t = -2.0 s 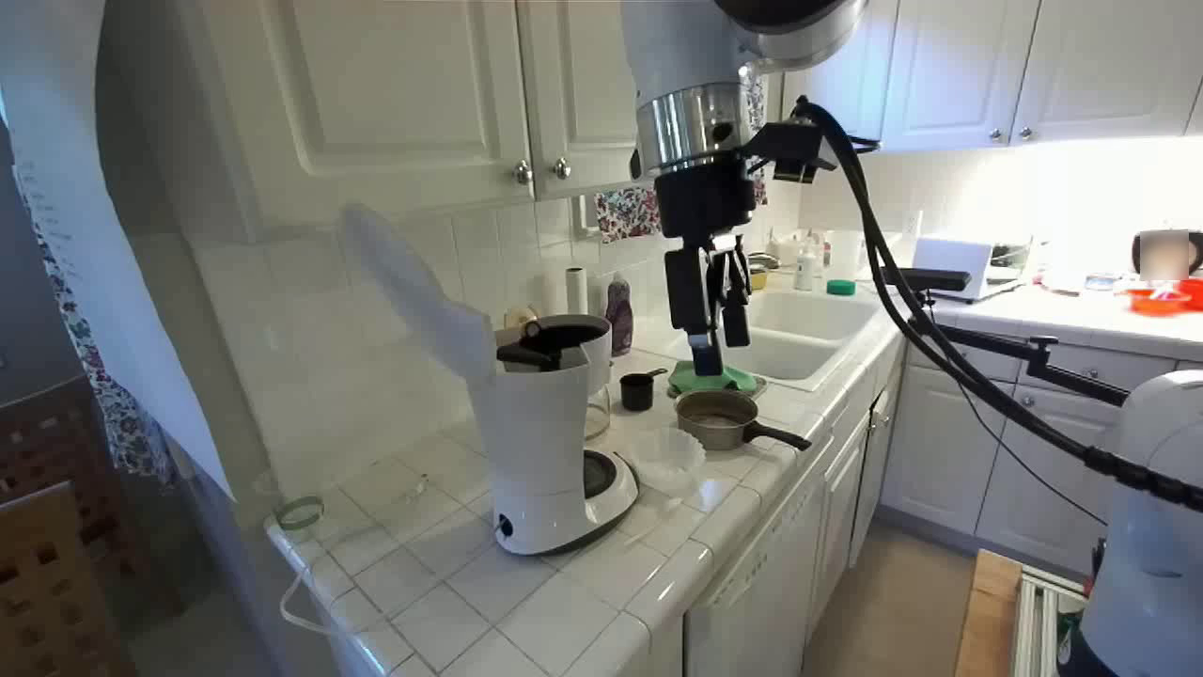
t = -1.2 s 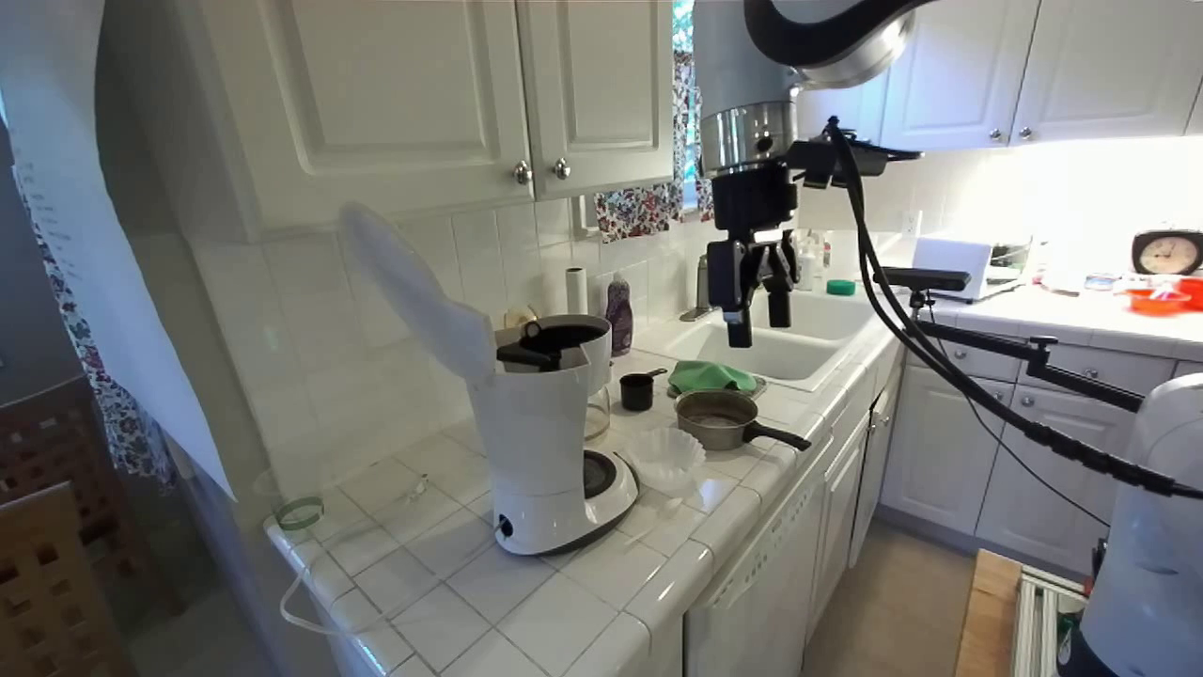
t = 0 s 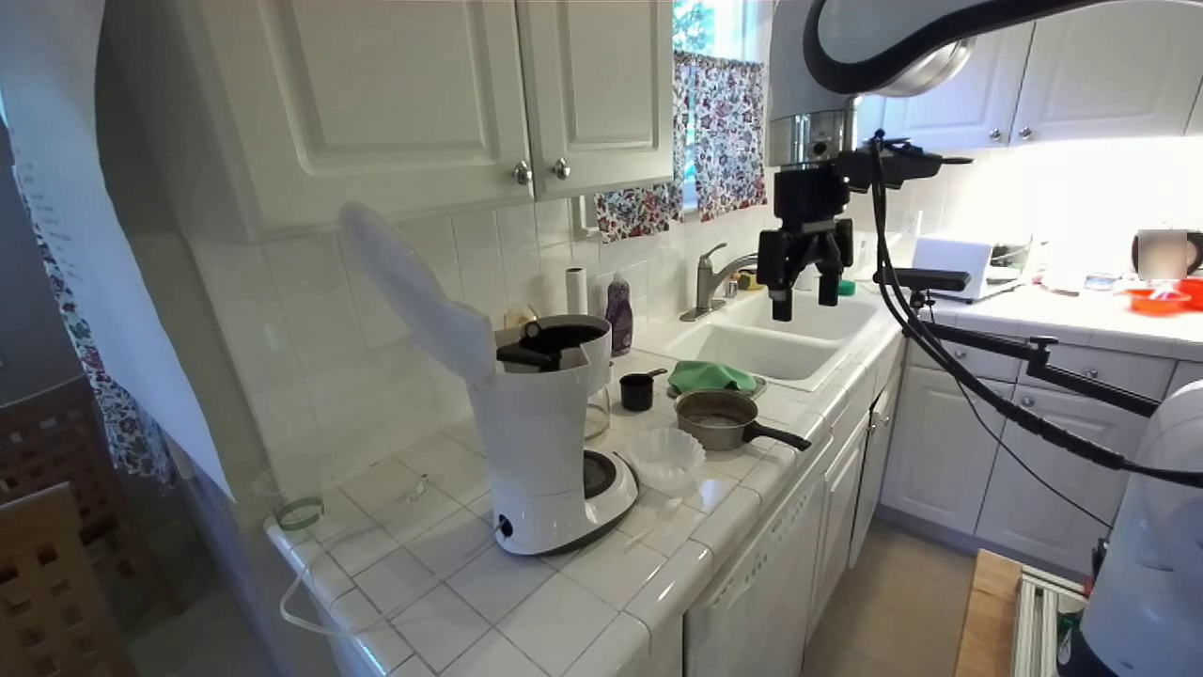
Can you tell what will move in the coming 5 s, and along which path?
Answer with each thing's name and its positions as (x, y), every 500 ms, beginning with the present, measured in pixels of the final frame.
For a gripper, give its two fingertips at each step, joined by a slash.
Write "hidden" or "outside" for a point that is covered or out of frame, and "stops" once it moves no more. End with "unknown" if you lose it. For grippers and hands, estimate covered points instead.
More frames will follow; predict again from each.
gripper: (827, 303)/(784, 318) (832, 292)/(786, 297) (819, 290)/(777, 296) (820, 292)/(779, 300) (823, 292)/(782, 301) (813, 289)/(777, 300) (791, 295)/(760, 309) (791, 294)/(760, 308) (791, 293)/(760, 308) (791, 294)/(760, 307) (771, 297)/(742, 307)

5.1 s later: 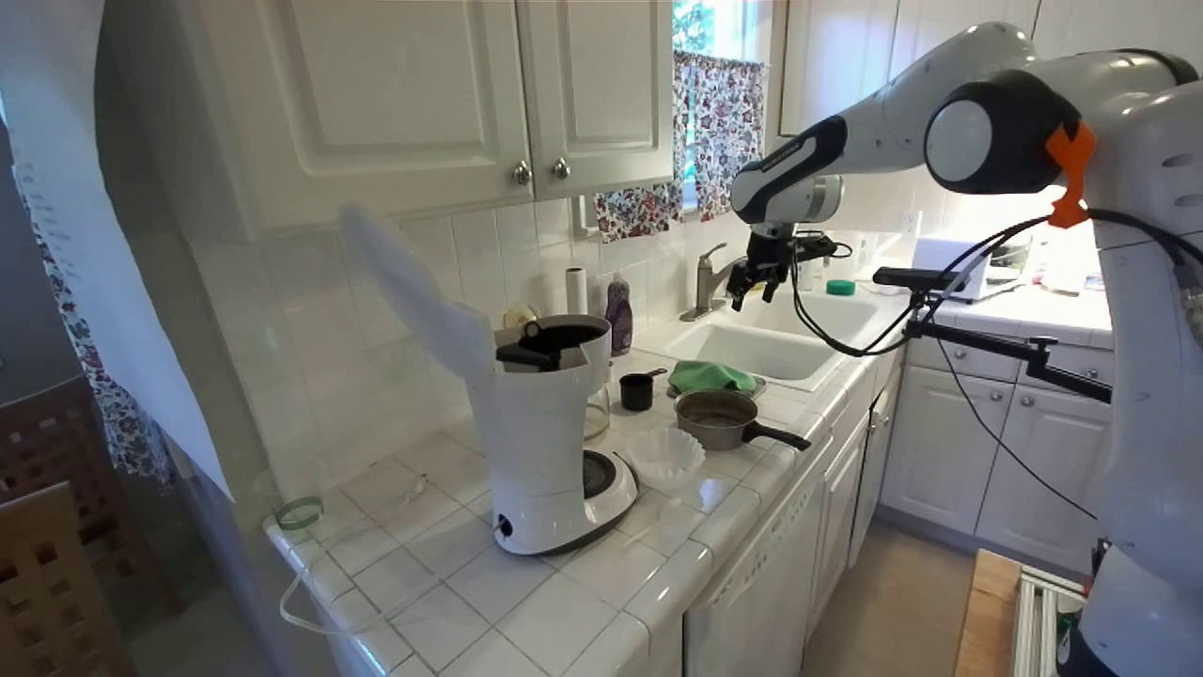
green silicone lid: (712, 378) (712, 378) (712, 378) (712, 378) (712, 378) (712, 378) (714, 376) (710, 364) (700, 343) stops
gripper: (767, 300)/(739, 309) (753, 323)/(725, 330) (745, 344)/(717, 351) (739, 355)/(710, 363) (734, 361)/(706, 369) (725, 368)/(708, 373) (724, 368)/(716, 371) (722, 355)/(714, 358) (713, 332)/(704, 335) (710, 322)/(702, 324) (705, 335)/(697, 337)

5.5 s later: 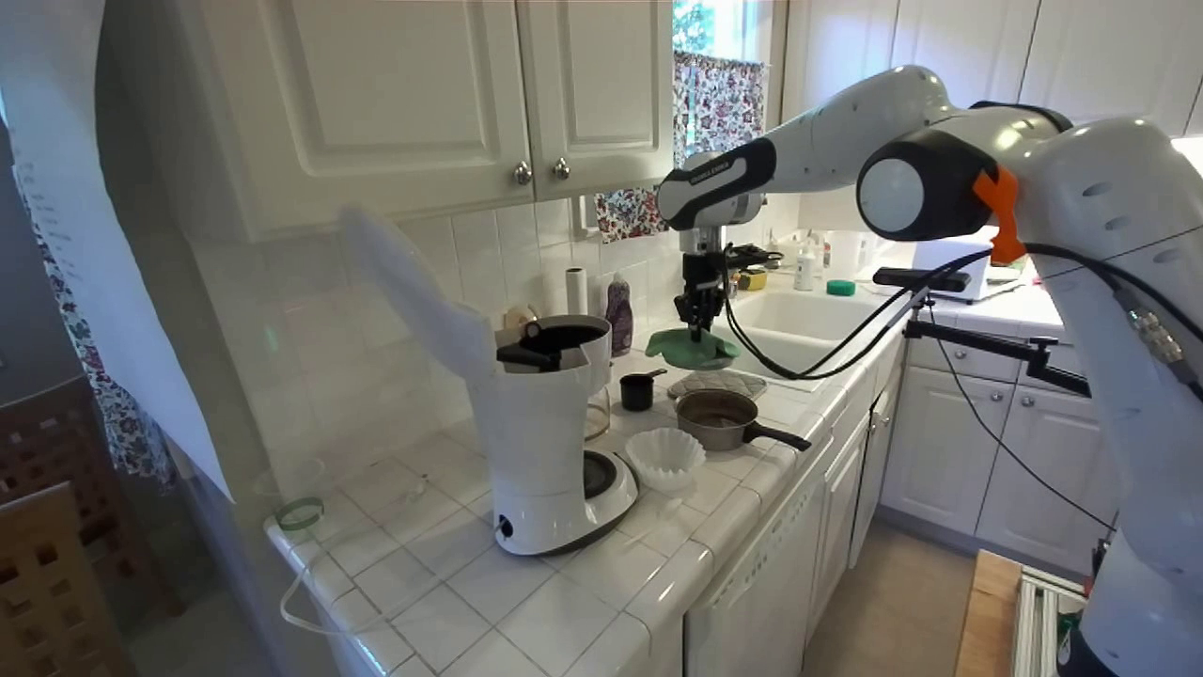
green silicone lid: (692, 348) (679, 355) (672, 367) (676, 379) (682, 391) (685, 394) (688, 397) (695, 396) (702, 395) stops
gripper: (706, 337)/(698, 340) (693, 343)/(685, 346) (686, 354)/(678, 357) (688, 365)/(681, 369) (696, 377)/(689, 382) (700, 383)/(693, 388) (700, 382)/(693, 387) (708, 384)/(701, 389) stops

